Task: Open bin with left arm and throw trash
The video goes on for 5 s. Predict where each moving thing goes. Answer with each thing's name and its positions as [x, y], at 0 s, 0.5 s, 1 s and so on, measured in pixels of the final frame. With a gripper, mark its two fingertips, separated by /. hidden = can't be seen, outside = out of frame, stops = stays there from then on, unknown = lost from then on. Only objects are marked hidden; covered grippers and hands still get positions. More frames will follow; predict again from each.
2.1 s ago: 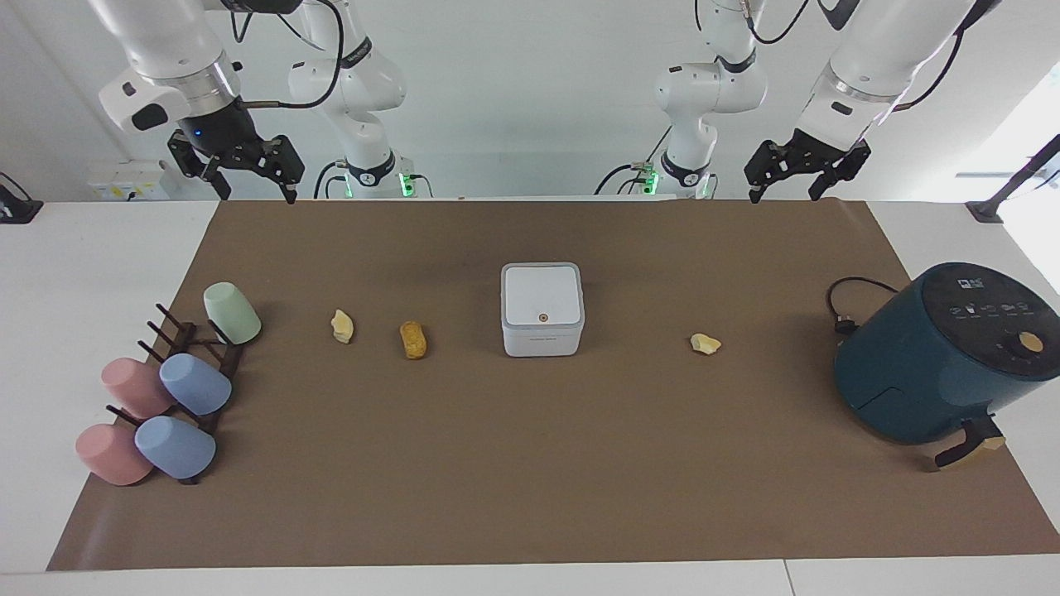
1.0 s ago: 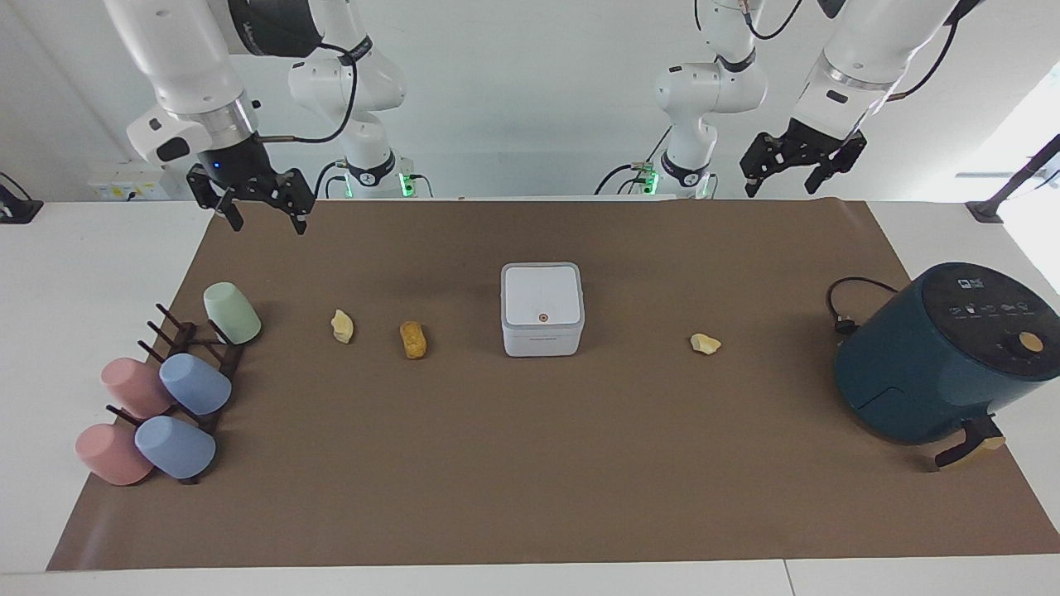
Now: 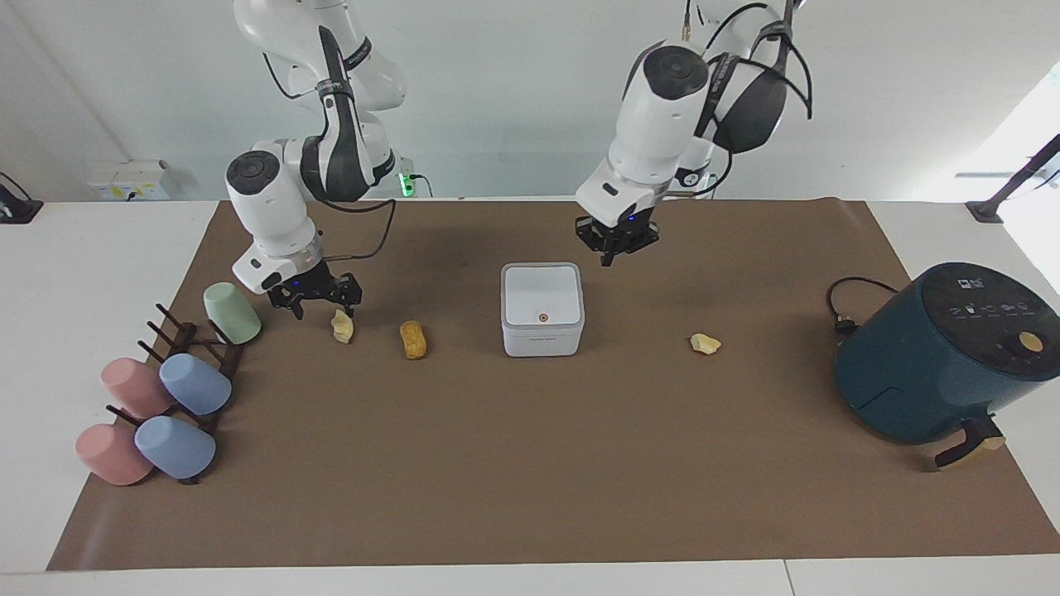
white bin lid: [542, 293] [542, 293] [542, 293] [542, 293] [542, 293] [542, 293] [542, 293] [542, 293] [542, 286] [540, 260] [540, 257]
pale yellow food scrap: [341, 326] [341, 326] [341, 326] [343, 327] [343, 324] [337, 319] [347, 312] [372, 300] [377, 298] [407, 295] [454, 292]
robot's left gripper: [607, 264]/[607, 264] [555, 297]/[555, 297] [541, 312]/[542, 312] [540, 316]/[540, 316] [540, 321]/[540, 321] [541, 322]/[541, 322] [540, 322]/[541, 322] [540, 322]/[541, 322] [555, 308]/[555, 308] [580, 266]/[580, 266] [658, 236]/[659, 236]
robot's right gripper: [303, 317]/[350, 315] [311, 327]/[356, 323] [331, 329]/[367, 324] [340, 338]/[364, 335] [347, 334]/[350, 334] [336, 330]/[340, 330] [341, 314]/[345, 314] [380, 308]/[384, 308] [380, 308]/[383, 308] [407, 303]/[411, 303] [495, 303]/[498, 303]

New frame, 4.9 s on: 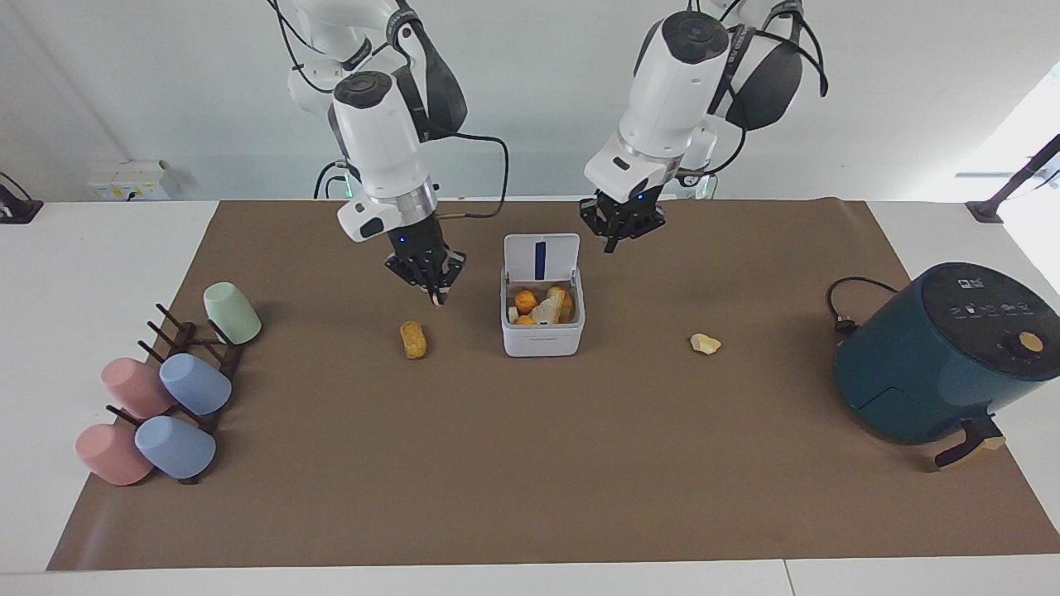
pale yellow food scrap: [437, 291] [524, 296] [528, 293] [523, 303] stops
orange-brown food piece: [412, 339] [412, 339] [412, 339] [412, 339] [412, 339] [412, 339] [412, 339] [414, 341] [419, 341] [409, 345] [375, 324]
pale cream food chunk: [706, 343] [706, 343] [706, 343] [706, 343] [706, 343] [706, 343] [706, 343] [706, 344] [707, 349] [692, 335] [582, 307]
robot's left gripper: [644, 239]/[644, 240] [726, 224]/[728, 224] [733, 217]/[775, 223] [729, 276]/[779, 279] [715, 343]/[752, 329] [694, 357]/[726, 337] [695, 360]/[721, 337] [700, 359]/[713, 346] [709, 357]/[711, 355] [680, 334]/[683, 332] [572, 310]/[575, 310]
robot's right gripper: [479, 302]/[483, 302] [524, 303]/[528, 303] [529, 295]/[537, 296] [503, 293]/[547, 295] [433, 316]/[484, 317] [382, 322]/[434, 317] [373, 336]/[420, 329] [402, 346]/[439, 338] [411, 346]/[430, 342] [399, 351]/[417, 348] [367, 324]/[387, 322]

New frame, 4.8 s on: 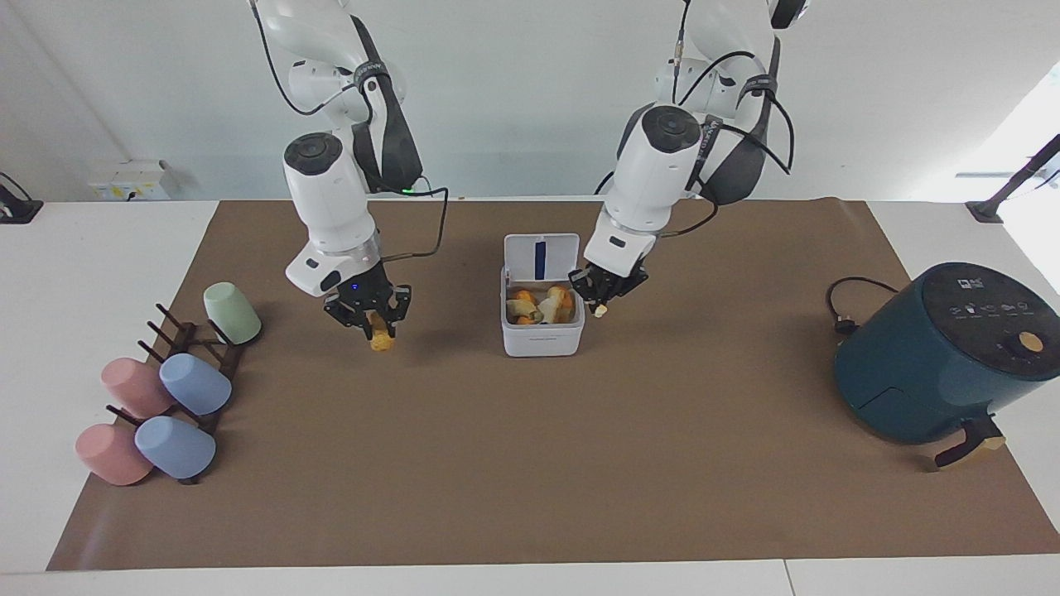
orange-brown food piece: [379, 334] [368, 303] [365, 296] [375, 295] [392, 292] [504, 284] [536, 290] [532, 309] stops
pale cream food chunk: [593, 306] [560, 308] [550, 310] stops
robot's left gripper: [595, 312]/[598, 311] [556, 314]/[572, 314] [538, 307]/[586, 308] [538, 307]/[585, 308] [579, 310]/[629, 309] [697, 256]/[753, 260] [730, 210]/[788, 213] [746, 210]/[803, 211] [753, 207]/[810, 207] stops
robot's right gripper: [372, 337]/[392, 335] [360, 304]/[381, 302] [358, 297]/[379, 295] [366, 295]/[387, 294] [394, 292]/[414, 292] [498, 282]/[517, 282] [530, 289]/[549, 288] [496, 293]/[544, 295] [412, 317]/[462, 319] [322, 291]/[377, 293] [235, 241]/[296, 242]

